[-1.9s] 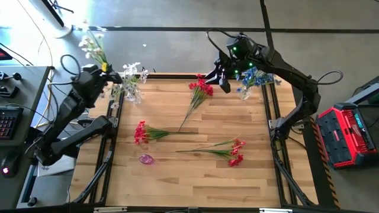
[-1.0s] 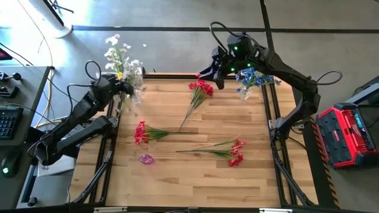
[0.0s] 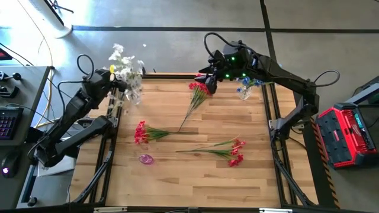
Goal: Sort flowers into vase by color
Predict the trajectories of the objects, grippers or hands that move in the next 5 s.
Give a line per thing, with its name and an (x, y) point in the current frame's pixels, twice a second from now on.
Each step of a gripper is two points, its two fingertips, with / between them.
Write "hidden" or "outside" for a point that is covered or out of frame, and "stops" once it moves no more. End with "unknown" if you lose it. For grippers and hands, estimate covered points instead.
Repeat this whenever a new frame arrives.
red flower bunch: (197, 99) (197, 99) (197, 99) (197, 99) (197, 99) (197, 99) (195, 98) (188, 92) (177, 78) (167, 63) (158, 55)
robot's left gripper: (112, 72)/(121, 74) (104, 65)/(113, 68) (92, 62)/(101, 67) (101, 71)/(104, 79) (117, 81)/(118, 87) (119, 85)/(121, 91) (119, 87)/(121, 93) (119, 86)/(121, 91) (129, 87)/(130, 91) (133, 79)/(133, 83) (162, 75)/(161, 81)
robot's right gripper: (195, 80)/(199, 73) (197, 81)/(201, 75) (201, 101)/(205, 95) (190, 123)/(193, 118) (179, 127)/(184, 124) (186, 113)/(191, 113) (189, 111)/(192, 111) (188, 106)/(188, 106) (184, 85)/(184, 85) (179, 79)/(179, 79) (185, 76)/(185, 76)

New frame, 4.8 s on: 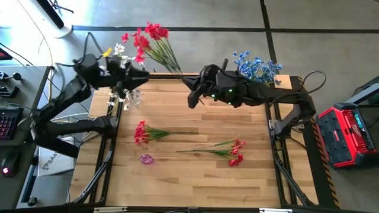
red flower bunch: (160, 54) (154, 56) (149, 61) (152, 76) (156, 102) (149, 124) (144, 132) (147, 135) (153, 139) (158, 146) (163, 152)
robot's left gripper: (149, 75)/(148, 80) (172, 73)/(169, 80) (171, 74)/(168, 80) (174, 85)/(174, 86) (168, 120)/(168, 120) (156, 140)/(156, 140) (149, 143)/(149, 143) (149, 140)/(150, 141) (145, 141)/(147, 147) (140, 138)/(142, 143) (137, 131)/(138, 136)
robot's right gripper: (183, 79)/(183, 79) (182, 79)/(182, 79) (178, 89)/(178, 89) (184, 95)/(186, 92) (201, 96)/(205, 93) (200, 103)/(204, 99) (189, 113)/(192, 109) (188, 115)/(191, 110) (186, 125)/(190, 117) (176, 136)/(178, 129) (175, 133)/(177, 126)

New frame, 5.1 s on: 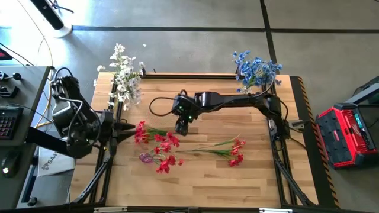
red flower bunch: (156, 133) (156, 131) (156, 129) (160, 121) (168, 101) (176, 82) (176, 68) (165, 73) (163, 85) (165, 82) (163, 80)
robot's left gripper: (136, 128)/(137, 132) (135, 120)/(136, 125) (135, 120)/(136, 125) (135, 120)/(136, 124) (134, 115)/(136, 120) (139, 104)/(142, 109) (155, 100)/(157, 107) (166, 92)/(168, 100) (170, 92)/(170, 100) (169, 91)/(171, 99) (169, 86)/(171, 95)
robot's right gripper: (176, 128)/(178, 122) (173, 130)/(175, 124) (170, 136)/(170, 130) (172, 132)/(172, 132) (190, 113)/(190, 113) (199, 90)/(199, 90) (191, 88)/(191, 88) (179, 96)/(179, 96) (172, 106)/(172, 106) (174, 98)/(174, 98) (175, 95)/(175, 95)

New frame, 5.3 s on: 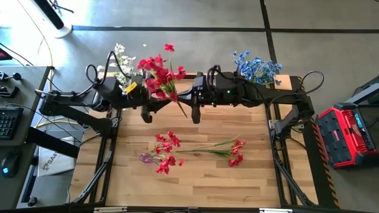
red flower bunch: (163, 153) (163, 153) (163, 153) (163, 153) (163, 153) (160, 160) (158, 164) (157, 164) stops
red flower bunch: (164, 81) (163, 79) (157, 88) (151, 96) (151, 117) (146, 132) (142, 137) (141, 141) (139, 143) (134, 140) (136, 139)
robot's left gripper: (174, 89)/(174, 98) (174, 91)/(174, 91) (163, 94)/(163, 94) (152, 108)/(152, 108) (149, 125)/(149, 125) (144, 142)/(144, 142) (141, 142)/(141, 142) (142, 149)/(142, 149) (140, 154)/(140, 154) (137, 143)/(137, 143) (139, 144)/(139, 144)
robot's right gripper: (175, 97)/(175, 97) (175, 99)/(175, 99) (181, 101)/(185, 94) (191, 111)/(195, 105) (200, 117)/(205, 112) (201, 118)/(207, 114) (201, 120)/(207, 116) (201, 120)/(207, 116) (199, 125)/(205, 121) stops

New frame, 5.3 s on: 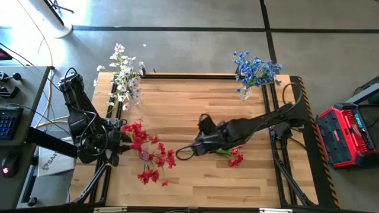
red flower bunch: (137, 138) (132, 137) (131, 134) (131, 131) (131, 129) (129, 127) (126, 125) (123, 123) (115, 125) stops
robot's left gripper: (139, 143)/(139, 146) (137, 141)/(136, 149) (136, 139)/(135, 147) (134, 136)/(136, 143) (134, 133)/(135, 141) (134, 128)/(137, 136) (132, 139)/(134, 149) (129, 144)/(125, 156) (132, 141)/(121, 158) (134, 138)/(125, 156) (134, 135)/(127, 152)
robot's right gripper: (197, 138)/(204, 133) (204, 150)/(213, 147) (205, 157)/(214, 155) (206, 162)/(215, 161) (206, 164)/(215, 163) (203, 165)/(213, 164) (203, 164)/(213, 164) (206, 166)/(215, 166) (212, 161)/(217, 154) (212, 157)/(213, 152) (212, 158)/(212, 158)

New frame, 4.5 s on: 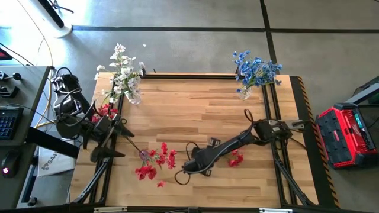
red flower bunch: (220, 152) (220, 153) (220, 154) (220, 154) (220, 154) (220, 154) (220, 154) (212, 145) (203, 133) (195, 123) (195, 123)
robot's left gripper: (134, 138)/(125, 156) (134, 135)/(127, 152) (136, 127)/(132, 144) (140, 124)/(138, 142) (142, 122)/(142, 139) (146, 125)/(147, 142) (133, 118)/(132, 135) (130, 112)/(128, 129) stops
robot's right gripper: (212, 157)/(213, 152) (212, 158)/(212, 158) (208, 143)/(208, 143) (218, 146)/(218, 146) (221, 153)/(221, 153) (218, 162)/(225, 164) (203, 152)/(215, 159) (201, 148)/(213, 151) (186, 135)/(197, 131) (186, 129)/(196, 134) (187, 127)/(195, 132)

